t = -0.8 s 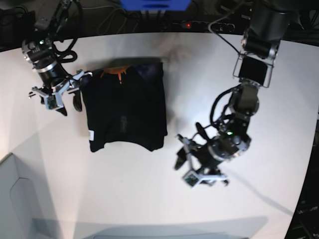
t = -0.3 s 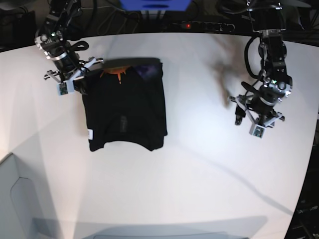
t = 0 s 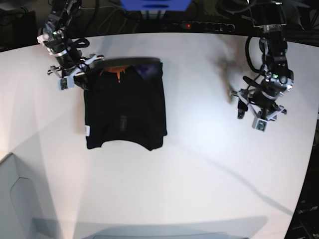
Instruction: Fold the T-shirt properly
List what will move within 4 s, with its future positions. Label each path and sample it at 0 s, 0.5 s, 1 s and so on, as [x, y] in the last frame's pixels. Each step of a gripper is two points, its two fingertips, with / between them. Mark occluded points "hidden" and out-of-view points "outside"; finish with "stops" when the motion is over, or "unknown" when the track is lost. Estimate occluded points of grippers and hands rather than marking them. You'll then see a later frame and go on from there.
robot's left gripper: [254, 123]/[240, 117] [255, 109]/[241, 104] [264, 96]/[250, 93] [270, 79]/[256, 77] [274, 70]/[260, 69] [253, 26]/[253, 26] outside outside [204, 2]/[204, 2]
robot's right gripper: [89, 88]/[88, 88] [99, 95]/[98, 95] [105, 93]/[104, 93] [156, 79]/[155, 80] [96, 98]/[95, 98] [68, 48]/[67, 48] [74, 5]/[73, 5] [109, 1]/[108, 1] [89, 4]/[88, 4]

